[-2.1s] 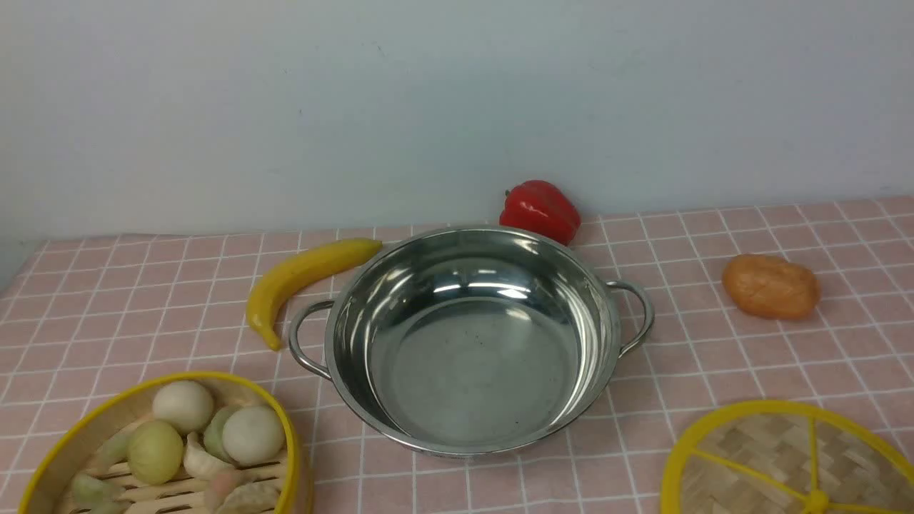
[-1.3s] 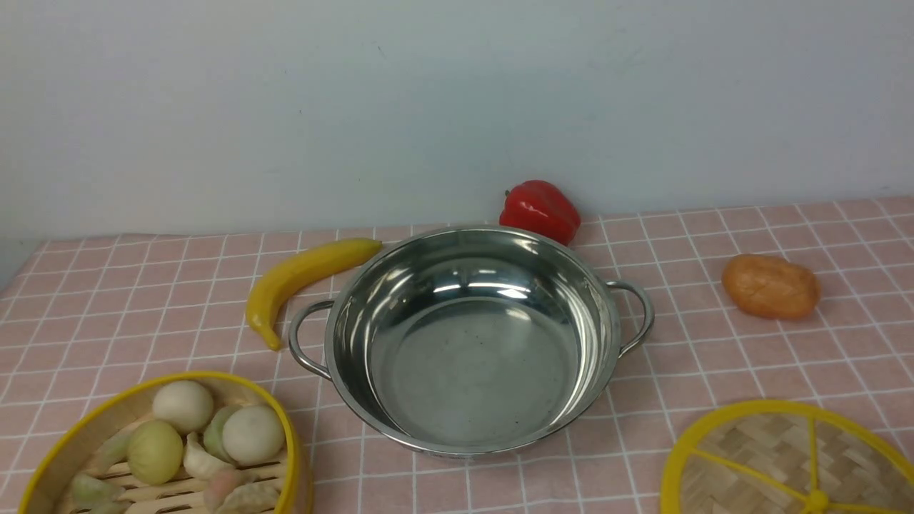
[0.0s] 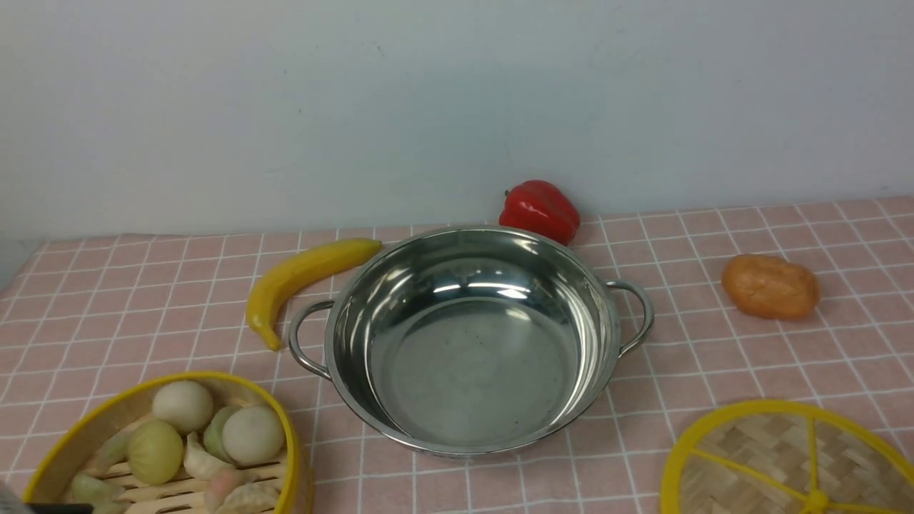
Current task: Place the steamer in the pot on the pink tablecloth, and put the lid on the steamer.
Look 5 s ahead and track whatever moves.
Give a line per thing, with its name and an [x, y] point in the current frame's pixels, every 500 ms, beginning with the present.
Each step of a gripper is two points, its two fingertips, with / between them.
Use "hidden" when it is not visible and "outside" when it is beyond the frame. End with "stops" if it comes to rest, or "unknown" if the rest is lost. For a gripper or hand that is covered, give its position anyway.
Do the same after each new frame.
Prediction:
yellow-rimmed bamboo steamer with dumplings: [164, 481] [164, 481] [164, 481] [212, 418] [271, 338] [331, 259] [392, 274] [453, 314] [467, 317] [468, 338] [470, 343]
robot's left gripper: outside outside outside outside [100, 490]/[102, 497] [281, 345]/[282, 352] [459, 349]/[461, 354] [485, 391]/[486, 396] [504, 386]/[506, 391] [502, 405]/[506, 414] [502, 298]/[530, 344]

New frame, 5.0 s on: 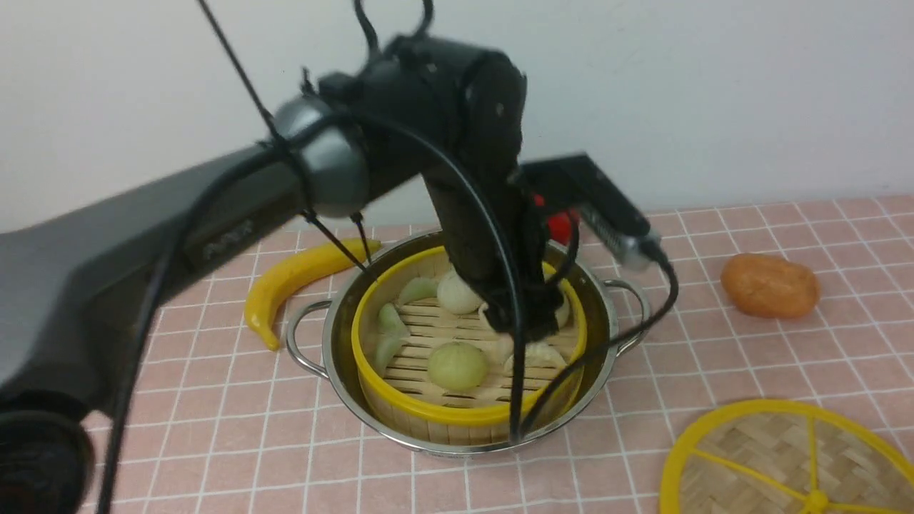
yellow-rimmed woven bamboo lid: [813, 503] [813, 503] [813, 503] [813, 503] [813, 503] [813, 503] [813, 503] [813, 503] [813, 503] [813, 503] [745, 457]
robot's left gripper: [502, 298]/[530, 344] [397, 73]/[400, 75] [377, 22]/[398, 33] [149, 253]/[187, 266] outside stops
robot's right gripper: outside outside outside outside outside outside outside outside [875, 462]/[905, 451] [800, 489]/[826, 480] [816, 500]/[834, 495]

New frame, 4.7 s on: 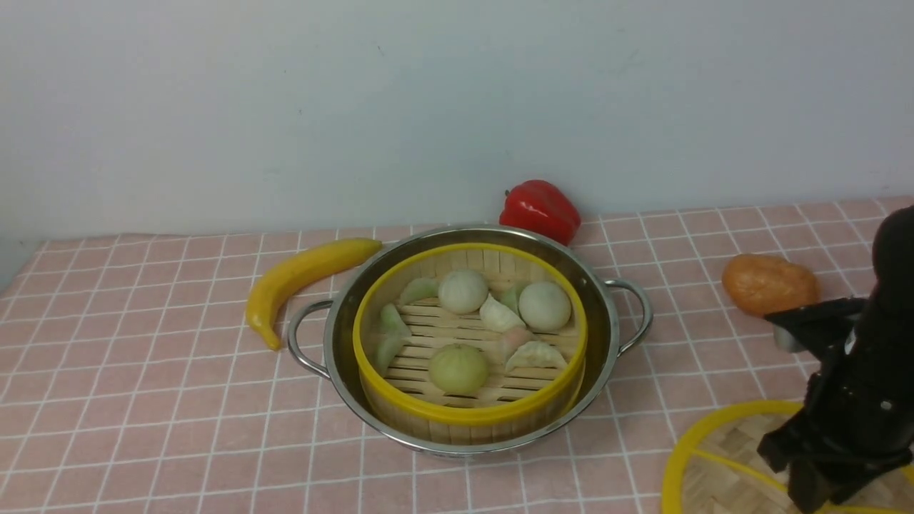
yellow-rimmed woven bamboo lid: [813, 503] [701, 426] [588, 350] [503, 304] [474, 311] [470, 320] stops
robot's right gripper: [811, 500]/[839, 492] [847, 470]/[867, 464] [680, 275]/[693, 262] [504, 265]/[508, 249] [470, 277]/[474, 261] [462, 288]/[466, 273] [457, 272]/[460, 256] [453, 282]/[456, 267] [440, 262]/[451, 235] [415, 42]/[415, 42] [433, 100]/[435, 99]

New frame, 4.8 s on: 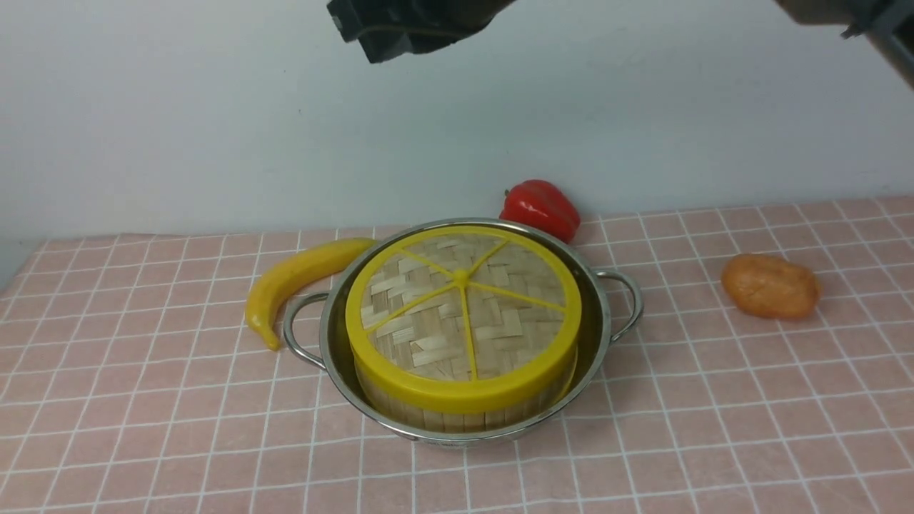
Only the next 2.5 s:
robot's right gripper: [377, 41]/[379, 41] [657, 279]/[661, 275] outside outside outside outside

